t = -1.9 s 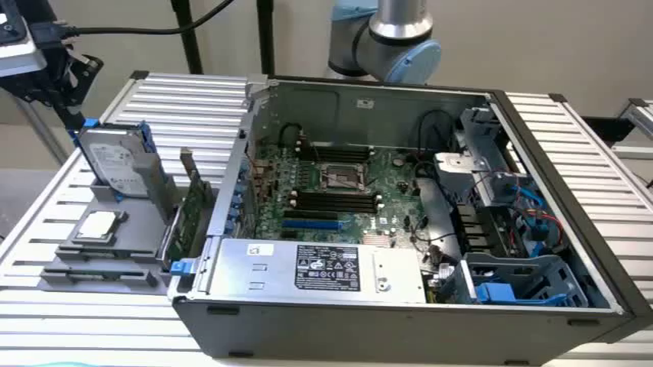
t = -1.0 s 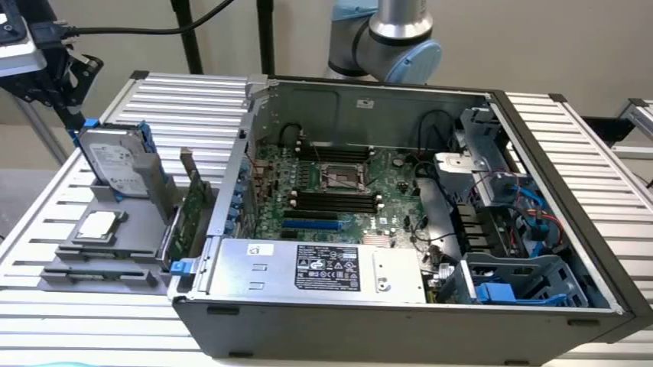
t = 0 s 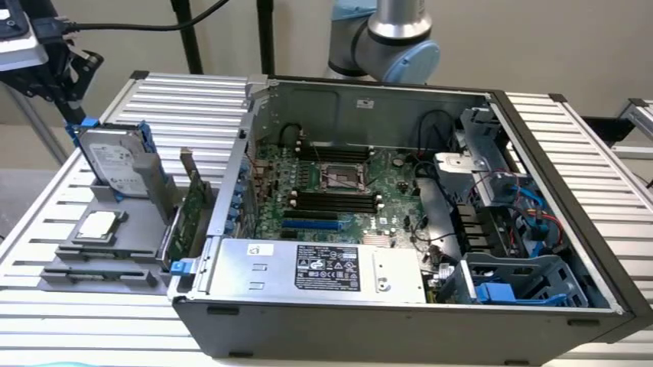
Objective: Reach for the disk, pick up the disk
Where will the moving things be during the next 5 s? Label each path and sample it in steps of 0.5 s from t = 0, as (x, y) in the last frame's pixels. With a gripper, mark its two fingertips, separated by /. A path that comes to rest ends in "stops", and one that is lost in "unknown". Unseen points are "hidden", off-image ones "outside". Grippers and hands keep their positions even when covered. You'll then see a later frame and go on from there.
gripper: (85, 127)/(85, 127) (85, 120)/(85, 120) (85, 112)/(85, 112) stops

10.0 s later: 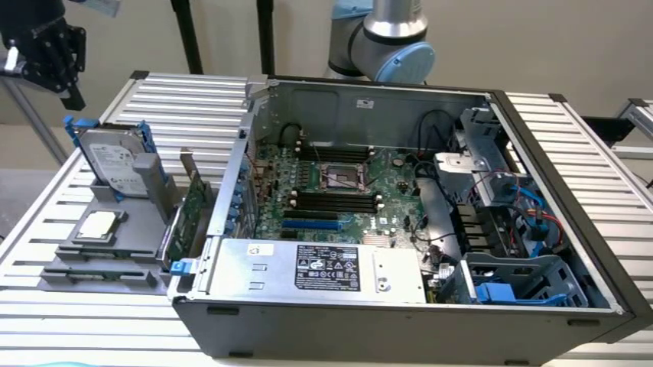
gripper: (82, 112)/(82, 113) (82, 112)/(82, 112) (84, 112)/(84, 112) (84, 112)/(84, 112) (87, 108)/(81, 117) (90, 105)/(79, 122) (94, 107)/(81, 126) (97, 112)/(84, 131) (99, 115)/(86, 135) (99, 119)/(87, 139) (101, 123)/(89, 143)

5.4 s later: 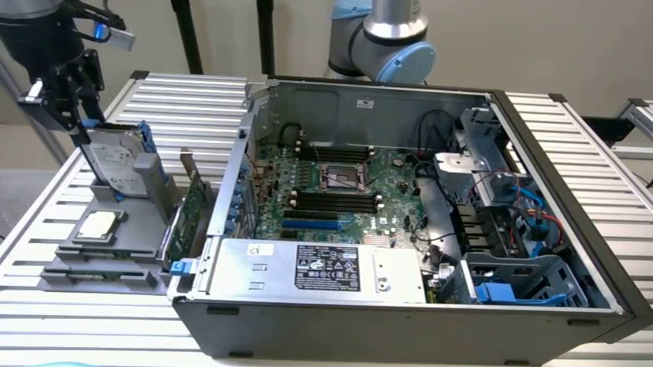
gripper: (102, 126)/(91, 146) (104, 128)/(92, 148) (103, 129)/(92, 149) (104, 129)/(92, 149) (104, 130)/(93, 151) (105, 132)/(95, 151) (104, 136)/(97, 149) stops

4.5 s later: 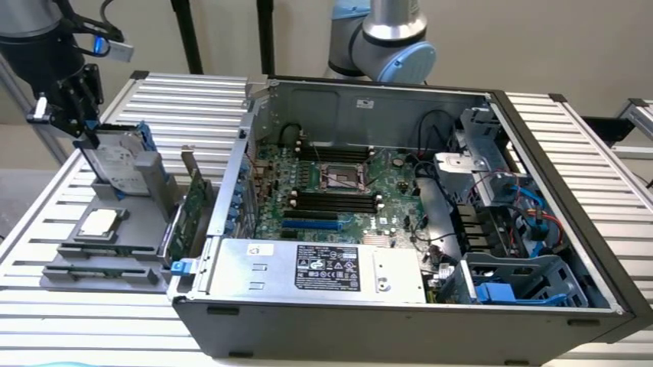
hard disk in blue caddy: (119, 160) (119, 160) (119, 161) (119, 161) (119, 161) (118, 158) (115, 151) (110, 141) (107, 131) (107, 121) (109, 111)
gripper: (103, 139)/(98, 150) (103, 140)/(97, 151) (103, 140)/(97, 151) (103, 140)/(98, 151) (103, 140)/(98, 151) (103, 139)/(97, 150) (98, 131)/(92, 141) (91, 119)/(85, 130) (86, 109)/(80, 120) (80, 97)/(73, 108) (76, 84)/(69, 95)

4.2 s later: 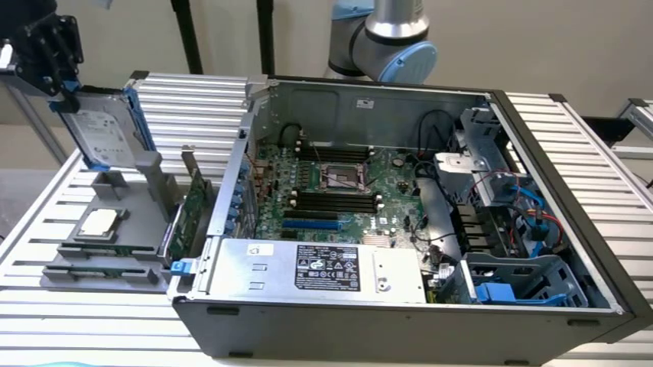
hard disk in blue caddy: (105, 127) (108, 117) (110, 107) (113, 96) (116, 86) (125, 73) (137, 59) (149, 46) (166, 38) (182, 30) (201, 26)
gripper: (84, 105)/(78, 116) (78, 92)/(71, 103) (77, 81)/(70, 91) (80, 75)/(73, 86) (89, 61)/(82, 72) (99, 45)/(92, 55) (110, 28)/(103, 38) (121, 9)/(114, 20) outside/(126, 2) outside outside

